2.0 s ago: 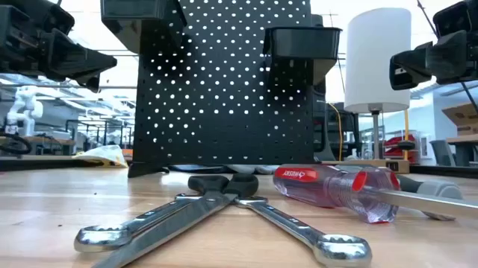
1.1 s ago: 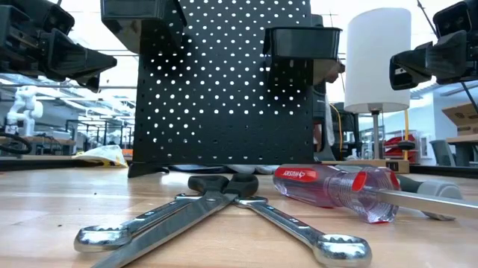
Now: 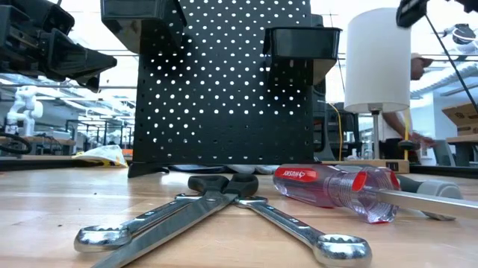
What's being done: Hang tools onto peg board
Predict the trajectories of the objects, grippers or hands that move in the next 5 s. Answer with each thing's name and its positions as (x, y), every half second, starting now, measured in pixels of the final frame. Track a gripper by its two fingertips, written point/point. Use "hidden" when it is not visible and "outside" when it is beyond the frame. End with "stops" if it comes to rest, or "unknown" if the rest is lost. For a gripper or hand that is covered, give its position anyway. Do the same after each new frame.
robot's left gripper: (115, 64)/(112, 62) (116, 65)/(113, 63) (118, 19)/(116, 16) (113, 9)/(110, 5) outside stops
robot's right gripper: outside outside outside outside outside (470, 98)/(469, 101) (385, 106)/(398, 145) (380, 158)/(397, 190) (355, 188)/(378, 209) (391, 212)/(404, 216) (388, 195)/(395, 199)

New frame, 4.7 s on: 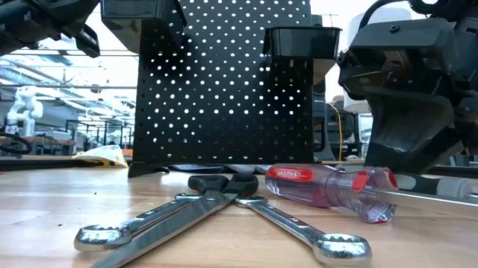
robot's right gripper: (396, 214)/(406, 217) (381, 159)/(387, 167) (401, 28)/(394, 54) outside outside outside outside outside outside outside outside

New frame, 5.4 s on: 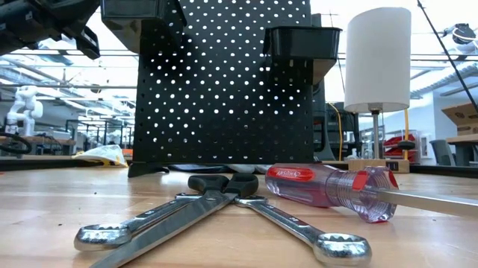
red and clear screwdriver: (356, 192) (356, 192) (356, 192) (356, 192) (351, 192) (346, 191) (342, 189) (348, 188) hidden hidden hidden
robot's right gripper: outside outside outside outside/(316, 24) (327, 130)/(346, 137) (290, 187)/(319, 185) (290, 193)/(311, 192) (295, 187)/(317, 189) (222, 46)/(243, 62) outside outside

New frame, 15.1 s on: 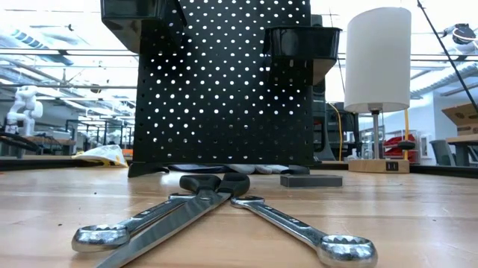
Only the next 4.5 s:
robot's left gripper: outside outside outside outside (182, 50)/(183, 47) (195, 120)/(196, 119) (200, 139)/(203, 137) (193, 160)/(206, 156) (190, 169)/(203, 166) (188, 173)/(201, 172)

